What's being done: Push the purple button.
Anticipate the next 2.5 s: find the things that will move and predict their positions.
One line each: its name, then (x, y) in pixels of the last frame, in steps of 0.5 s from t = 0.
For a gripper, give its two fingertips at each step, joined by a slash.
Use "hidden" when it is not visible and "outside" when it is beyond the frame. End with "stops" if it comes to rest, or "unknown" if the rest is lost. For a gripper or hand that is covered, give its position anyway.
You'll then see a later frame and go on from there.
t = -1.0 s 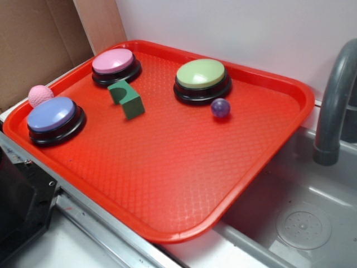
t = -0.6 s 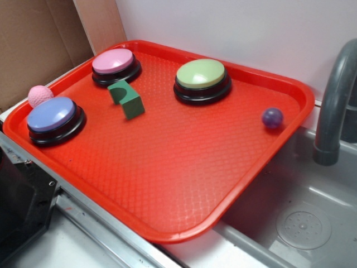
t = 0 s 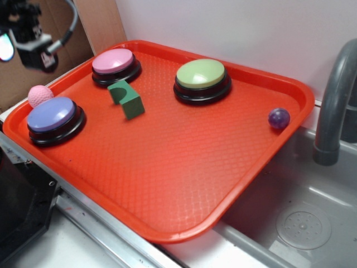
robot's right gripper: (7, 61)/(43, 70) (28, 81)/(64, 90) (29, 81)/(65, 90) (24, 94)/(67, 92) (24, 108)/(67, 106) (26, 107)/(64, 103)

